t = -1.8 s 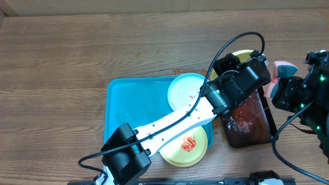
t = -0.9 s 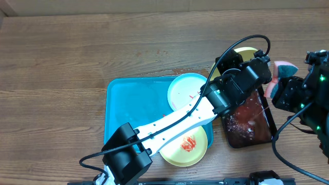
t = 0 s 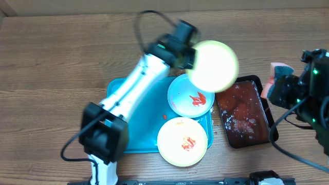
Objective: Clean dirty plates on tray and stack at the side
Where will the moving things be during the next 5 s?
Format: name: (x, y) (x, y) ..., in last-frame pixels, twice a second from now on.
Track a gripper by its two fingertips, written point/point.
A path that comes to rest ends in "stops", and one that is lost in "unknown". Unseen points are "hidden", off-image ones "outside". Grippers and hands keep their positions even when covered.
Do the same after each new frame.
clean yellow plate: (212, 66) (166, 74) (119, 81) (73, 89) (72, 95) stops
pink and green sponge: (276, 80) (272, 82) (269, 85) (265, 87) (265, 87) (261, 86) (257, 86) stops
robot's left gripper: (183, 58)/(183, 58) (114, 56)/(115, 56) (96, 77)/(96, 77) (62, 108)/(62, 108) (58, 115)/(60, 111) (77, 104)/(82, 97) (135, 87)/(149, 86) (150, 89)/(171, 93) (155, 97)/(167, 99) (162, 99)/(169, 99) (168, 93)/(174, 93)
robot's right gripper: (276, 82)/(276, 82) (272, 81)/(272, 81) (270, 83)/(270, 83) (267, 88)/(267, 88) (267, 88)/(267, 88) (264, 88)/(265, 88) (261, 86)/(261, 86) stops

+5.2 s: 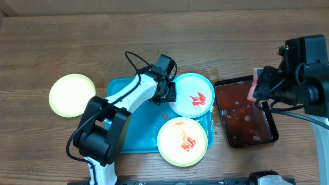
light blue plate: (191, 95) (185, 98) (163, 89) (165, 96) (169, 97) (174, 98) stops
pink and green sponge: (256, 85) (257, 86) (238, 78) (176, 94) (177, 97) (177, 101) (175, 99) (182, 94) (189, 98) (171, 103) (175, 94)
robot's left gripper: (164, 98)/(173, 97) (162, 99)/(162, 99) (141, 94)/(141, 94) (143, 99)/(143, 99) (145, 99)/(145, 99) (154, 96)/(154, 96) stops
robot's right gripper: (261, 85)/(261, 85) (261, 86)/(261, 86) (239, 78)/(239, 78) (178, 93)/(178, 93) (176, 90)/(177, 90) (178, 100)/(178, 100) (172, 99)/(172, 99) (181, 92)/(181, 92) (194, 95)/(194, 95) (167, 106)/(167, 106) (174, 88)/(174, 88)

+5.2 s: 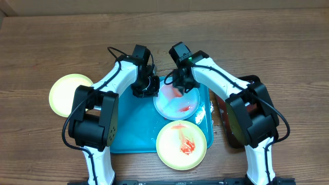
pink and green sponge: (178, 88) (193, 97) (175, 107) (184, 105) (192, 103) (197, 102) (182, 106) (169, 102) (184, 101) (190, 103) (175, 105)
robot's left gripper: (156, 96)/(156, 96) (156, 96)/(157, 96) (156, 96)/(157, 96) (156, 97)/(156, 97) (156, 97)/(156, 97) (161, 100)/(161, 100) (158, 100)/(158, 100) stops
robot's right gripper: (186, 87)/(186, 87) (198, 96)/(199, 96) (172, 108)/(172, 108) (170, 109)/(170, 109) (195, 108)/(195, 108) (206, 100)/(206, 99) (181, 105)/(181, 105) (166, 103)/(166, 103) (193, 93)/(193, 93) (198, 103)/(198, 103) (168, 110)/(168, 110)

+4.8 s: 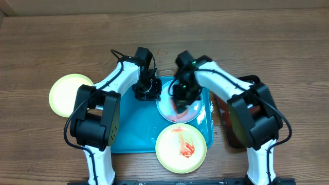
light blue plate: (179, 101) (179, 99) (179, 99) (179, 99) (175, 93) (170, 87) (173, 87) (180, 79) (204, 76) (227, 74) (231, 71)
pink and green sponge: (179, 106) (169, 103) (191, 92) (201, 92) (221, 90) (241, 88) (242, 87) (249, 61) (260, 53) (269, 53) (269, 53)
robot's left gripper: (158, 100)/(158, 100) (158, 100)/(158, 100) (158, 100)/(158, 100) (158, 100)/(158, 100) (154, 100)/(154, 100) (146, 89)/(146, 89) (149, 89)/(149, 89) (157, 76)/(157, 76) (185, 73)/(185, 73) (209, 67)/(209, 67) (211, 61)/(212, 61)
robot's right gripper: (177, 108)/(177, 108) (171, 101)/(171, 101) (195, 93)/(195, 93) (202, 90)/(202, 90) (239, 85)/(239, 85) (243, 83)/(243, 83) (243, 82)/(243, 82) (252, 58)/(252, 58) (264, 52)/(265, 52) (270, 54)/(270, 54) (270, 54)/(270, 54)

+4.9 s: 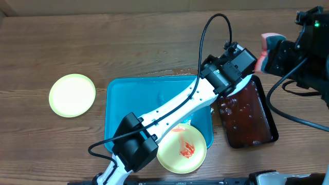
light blue plate: (231, 71) (230, 69) (220, 75) (195, 79) (178, 86) (174, 95) (174, 98) (172, 97) (171, 99) stops
pink and green sponge: (269, 53) (269, 53) (269, 53) (257, 66) (244, 73) (208, 85) (183, 94) (171, 100) (161, 106) (173, 107) (187, 108)
robot's left gripper: (212, 64)/(212, 64) (212, 62)/(212, 62) (204, 69)/(204, 69) (168, 69)/(168, 69) (158, 84)/(158, 84) (148, 97)/(148, 97) (152, 98)/(152, 98) (150, 100)/(151, 100) (150, 102)/(150, 102) stops
robot's right gripper: (270, 54)/(270, 54) (270, 54)/(270, 54) (270, 54)/(270, 54) (262, 61)/(262, 61) (247, 75)/(247, 75) (203, 82)/(203, 82) (183, 94)/(183, 94) (170, 98)/(170, 98) (162, 107)/(162, 107) (172, 116)/(172, 116) (195, 106)/(195, 106)

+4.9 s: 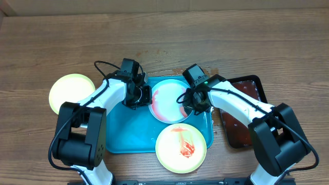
light blue plate: (171, 101) (171, 102) (171, 102) (166, 102) (158, 90) (157, 84) (159, 84) (156, 80) (154, 78) (152, 77) (150, 77)
pink and green sponge: (187, 108) (187, 107) (176, 112) (174, 107) (189, 89) (207, 77) (218, 77) stops
robot's left gripper: (149, 104)/(149, 104) (149, 104)/(150, 104) (149, 105)/(149, 105) (145, 105)/(145, 105) (134, 97)/(134, 97) (136, 78)/(136, 78) (139, 81)/(139, 81) (137, 79)/(137, 79) (141, 73)/(141, 73) (140, 72)/(140, 72) (144, 75)/(144, 75)
robot's right gripper: (194, 108)/(194, 108) (189, 108)/(189, 108) (162, 118)/(162, 118) (176, 108)/(176, 108) (185, 81)/(185, 81) (214, 70)/(214, 70) (221, 72)/(221, 72) stops

